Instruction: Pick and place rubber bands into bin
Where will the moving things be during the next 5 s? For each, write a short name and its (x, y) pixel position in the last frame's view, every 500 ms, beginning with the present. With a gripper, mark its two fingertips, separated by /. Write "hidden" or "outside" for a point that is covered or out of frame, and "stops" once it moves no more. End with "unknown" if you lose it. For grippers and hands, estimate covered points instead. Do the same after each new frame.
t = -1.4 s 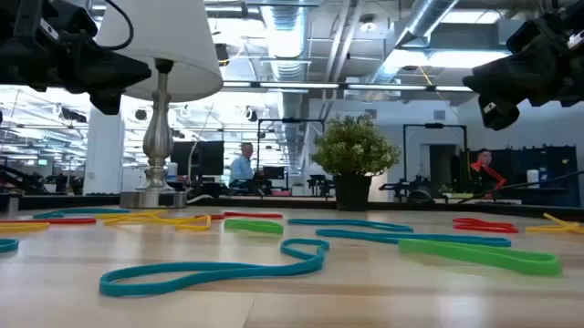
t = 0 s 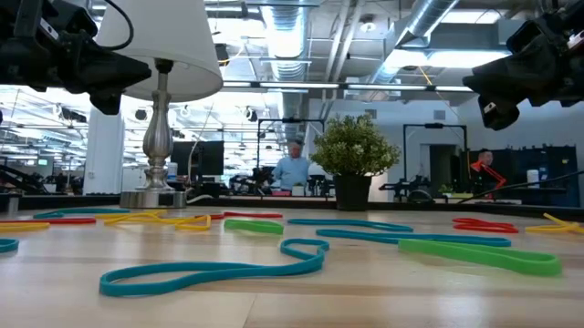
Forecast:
robot's left gripper: (149, 74)/(147, 71) (149, 74)/(147, 71) (149, 74)/(147, 71) (149, 74)/(147, 71) (149, 74)/(147, 72) (149, 74)/(148, 72) (149, 74)/(146, 71) (151, 46)/(143, 34) (149, 68)/(142, 57) (150, 67)/(144, 57) (151, 46)/(144, 33)

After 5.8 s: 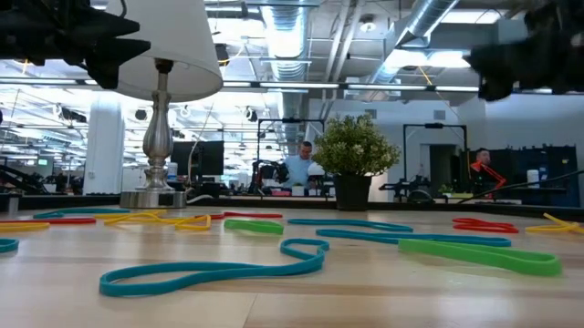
robot's left gripper: (149, 44)/(140, 29) (152, 54)/(147, 40) stops
robot's right gripper: (472, 50)/(464, 55) outside outside (520, 88)/(525, 101) outside outside outside outside outside outside outside

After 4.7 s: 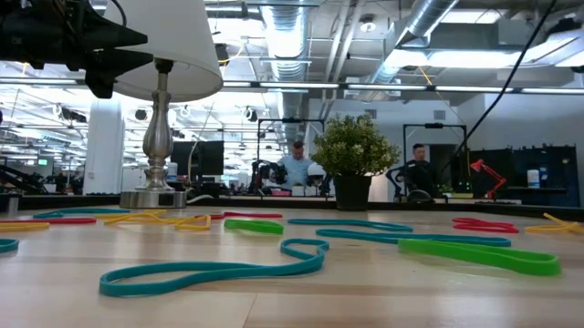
robot's left gripper: (152, 56)/(147, 41) (152, 55)/(147, 40) (152, 50)/(147, 34) (152, 50)/(147, 33) (151, 47)/(145, 29) stops
robot's right gripper: outside outside outside outside outside outside (474, 133)/(478, 136) (479, 197)/(480, 192) (465, 206)/(466, 204) (480, 226)/(480, 222) (475, 230)/(476, 228)

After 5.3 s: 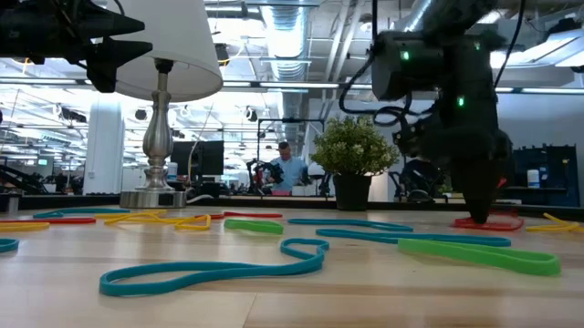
robot's left gripper: (151, 45)/(144, 28) (151, 47)/(144, 30) (151, 48)/(144, 31) (151, 49)/(145, 33) (151, 49)/(145, 32) (151, 46)/(145, 29) (151, 46)/(144, 29) (150, 58)/(143, 43) (163, 71)/(160, 62) (121, 134)/(114, 129) (74, 188)/(56, 184)
robot's right gripper: (482, 221)/(482, 221) outside outside outside outside outside/(573, 54) (288, 117)/(295, 120) (290, 157)/(296, 160) (275, 143)/(281, 147) stops

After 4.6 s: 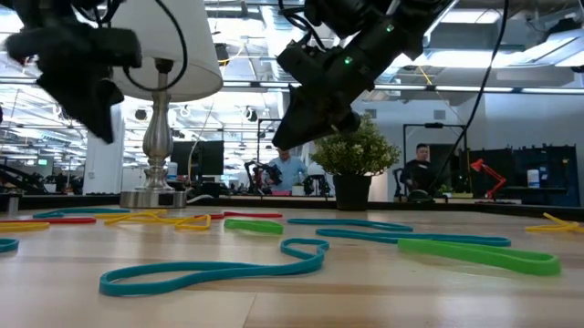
red rubber band: (46, 220) (46, 220) (46, 220) (46, 220) (46, 220) (55, 201) (97, 156) (154, 111) (161, 112) (163, 115) (159, 111)
robot's left gripper: (109, 143)/(100, 138) (80, 188)/(62, 184) (62, 209)/(44, 206) (64, 225)/(46, 227) (61, 231)/(53, 234) (78, 208)/(78, 208) (140, 102)/(140, 102) (171, 50)/(171, 50) (173, 55)/(173, 55) stops
robot's right gripper: (275, 143)/(281, 147) (275, 143)/(280, 146) (274, 143)/(280, 146) (274, 143)/(280, 146) (274, 142)/(280, 146) (274, 142)/(280, 145) (230, 70)/(235, 77) (183, 48)/(199, 67) (152, 58)/(169, 71) (177, 109)/(178, 109) (171, 100)/(172, 100)

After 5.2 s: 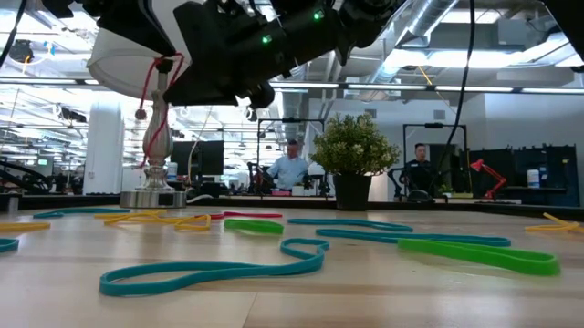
red rubber band: (159, 111) (162, 113) (162, 115) (240, 83) (544, 71) hidden hidden hidden hidden hidden hidden
robot's left gripper: (173, 55)/(173, 55) (173, 55)/(173, 55) (173, 53)/(173, 54) (181, 39)/(177, 46) (179, 34)/(178, 39) (179, 34)/(178, 39) (179, 35)/(179, 39) (178, 36)/(178, 39) (178, 36)/(178, 39) (178, 36)/(178, 39) (185, 80)/(186, 81)
robot's right gripper: (168, 96)/(173, 99) (167, 94)/(174, 97) (177, 105)/(177, 105) (237, 93)/(237, 93) outside outside outside outside outside outside outside/(429, 8)

